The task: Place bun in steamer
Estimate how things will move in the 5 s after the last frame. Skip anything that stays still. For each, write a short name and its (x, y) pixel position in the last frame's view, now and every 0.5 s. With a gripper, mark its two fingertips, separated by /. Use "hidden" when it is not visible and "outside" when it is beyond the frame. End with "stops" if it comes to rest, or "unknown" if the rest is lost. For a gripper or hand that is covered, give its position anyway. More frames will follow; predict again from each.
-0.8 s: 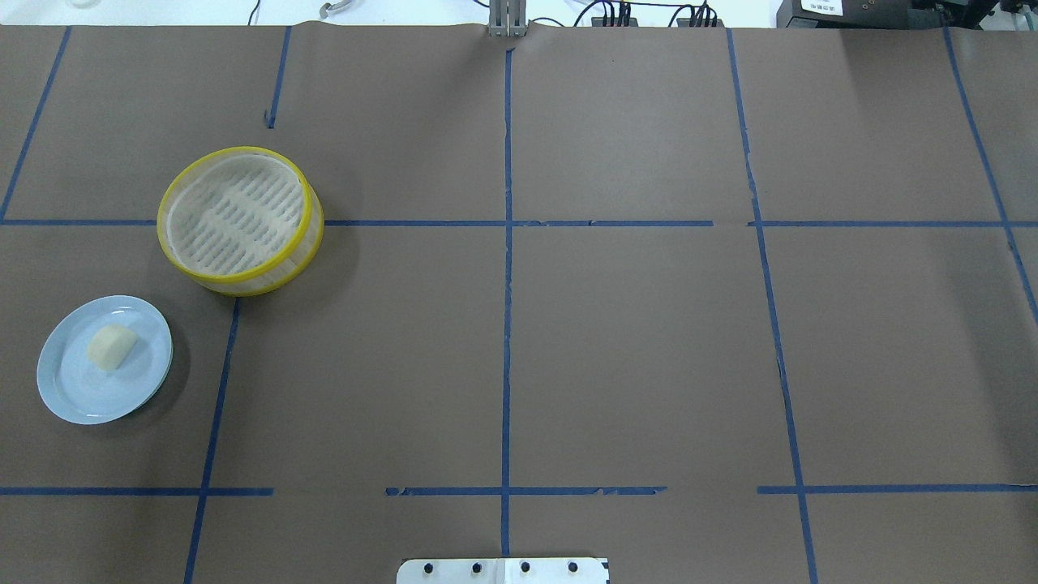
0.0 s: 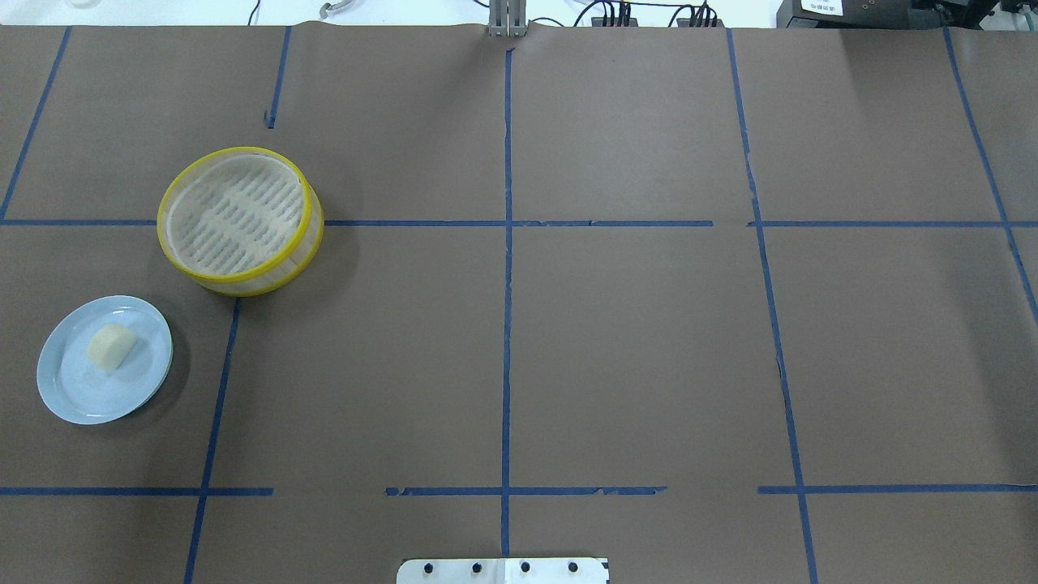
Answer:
white bun: (112, 346) (112, 346) (112, 346) (112, 346) (112, 346) (112, 346) (121, 325) (130, 304) (139, 283) (191, 237) (230, 206)
robot's left gripper: outside outside (27, 295)/(80, 314) (68, 309)/(122, 330) (85, 331)/(137, 350) (93, 339)/(135, 355) (104, 347)/(129, 356) (115, 343)/(133, 350) (133, 291)/(151, 297) (203, 224)/(221, 227) (224, 218)/(243, 218)

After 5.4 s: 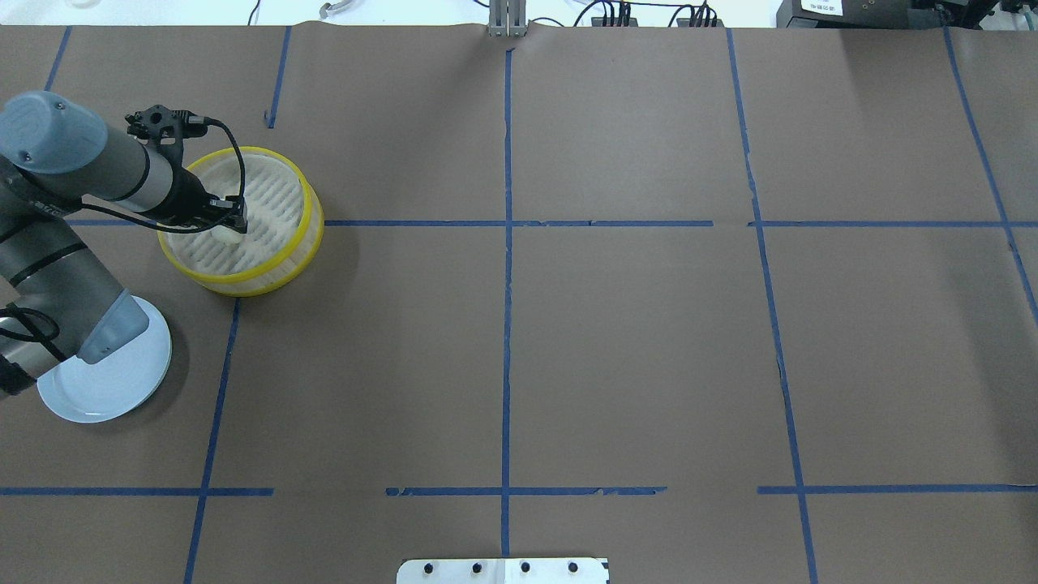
robot's left gripper: (222, 226)/(242, 226) (229, 234)/(251, 235) (219, 232)/(262, 233) (189, 201)/(247, 202) (44, 134)/(115, 148) outside outside outside outside outside outside

